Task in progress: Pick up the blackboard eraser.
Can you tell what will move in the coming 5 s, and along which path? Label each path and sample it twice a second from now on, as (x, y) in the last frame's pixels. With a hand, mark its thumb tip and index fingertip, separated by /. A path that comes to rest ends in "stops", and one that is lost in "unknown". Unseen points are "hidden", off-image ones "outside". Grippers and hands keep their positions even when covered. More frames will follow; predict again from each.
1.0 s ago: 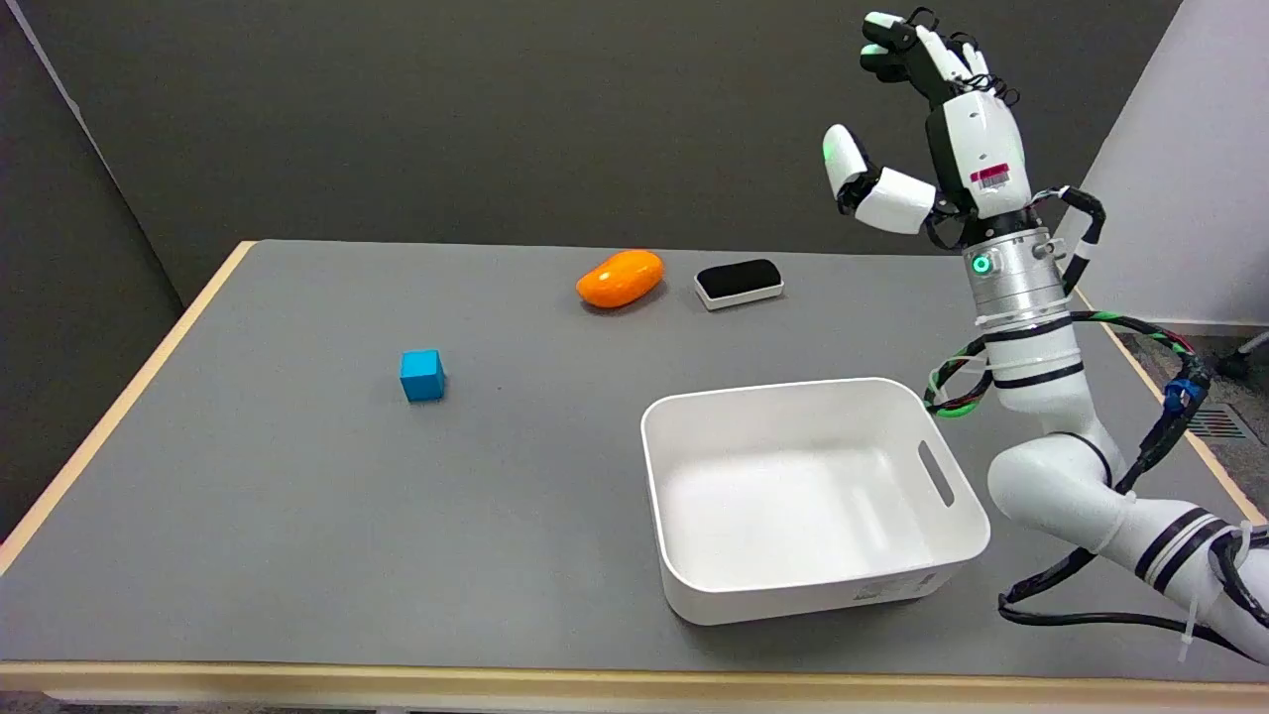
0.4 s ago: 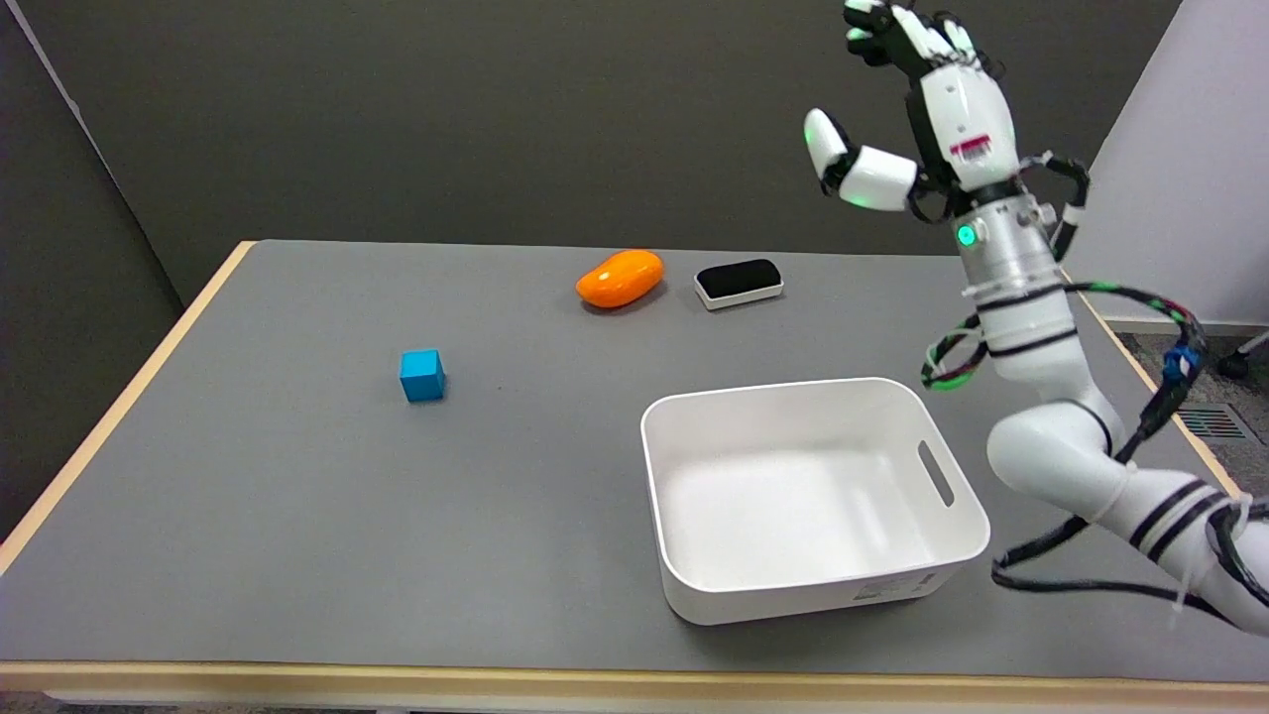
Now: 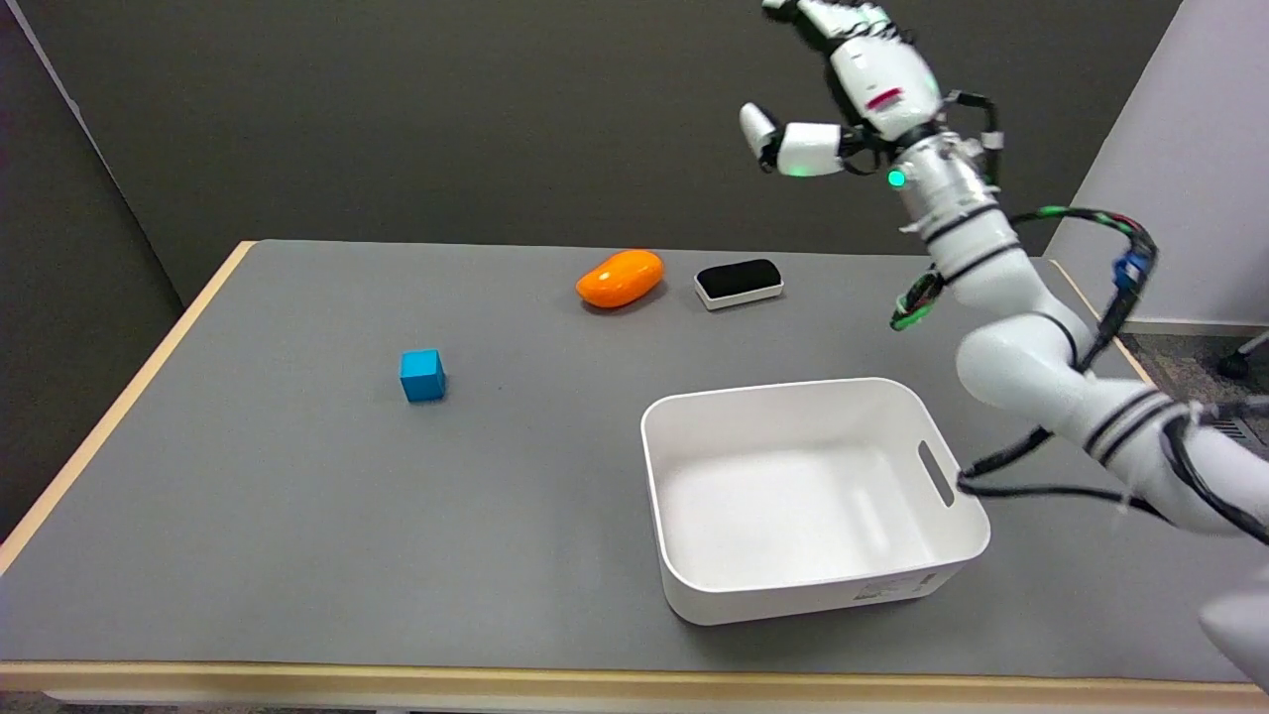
white robot hand: (748, 109)/(765, 4) (728, 203)/(731, 123) (727, 259)/(724, 182) (731, 304)/(724, 227) (725, 319)/(724, 244) (722, 316)/(726, 248) (723, 309)/(731, 245) (726, 306)/(737, 245) (727, 317)/(741, 257) (721, 309)/(735, 253) (710, 284)/(724, 236)

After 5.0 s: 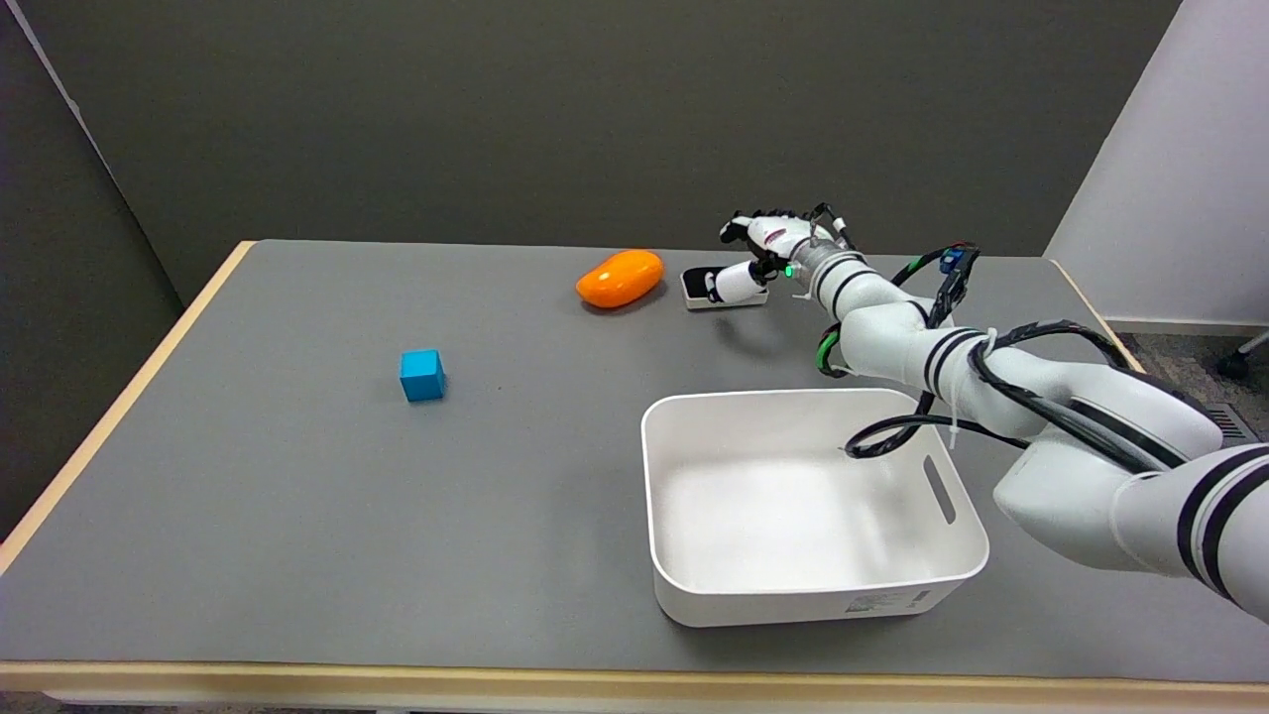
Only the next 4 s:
black and white blackboard eraser: (724, 286) (724, 286) (724, 286) (724, 286) (724, 286) (724, 288) (717, 291) (715, 287) (728, 256)
white robot hand: (710, 284)/(724, 236) (712, 282)/(726, 236) (710, 292)/(726, 246) (708, 297)/(723, 252) (709, 305)/(722, 261) (711, 311)/(724, 268) (708, 308)/(725, 270) (708, 299)/(728, 265) (721, 270)/(742, 233)

